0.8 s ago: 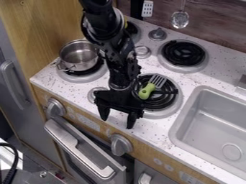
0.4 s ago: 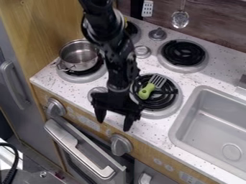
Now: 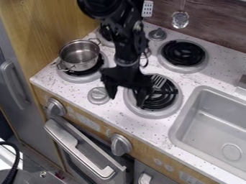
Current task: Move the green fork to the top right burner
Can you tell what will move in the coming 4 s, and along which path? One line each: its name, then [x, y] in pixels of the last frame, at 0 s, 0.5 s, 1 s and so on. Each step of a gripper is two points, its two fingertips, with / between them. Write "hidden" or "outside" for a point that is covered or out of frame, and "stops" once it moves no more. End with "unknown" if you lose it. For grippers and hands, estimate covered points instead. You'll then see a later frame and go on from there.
green-handled toy fork: [152, 86] [152, 86] [152, 86] [152, 86] [156, 80] [170, 63] [174, 57] [178, 52] [182, 46]
black robot gripper: [113, 99]/[139, 106] [133, 94]/[158, 101] [136, 94]/[161, 101] [142, 94]/[157, 98] [146, 88]/[160, 92] [161, 71]/[174, 76] [164, 66]/[178, 71] [167, 61]/[183, 66] [170, 56]/[188, 61]

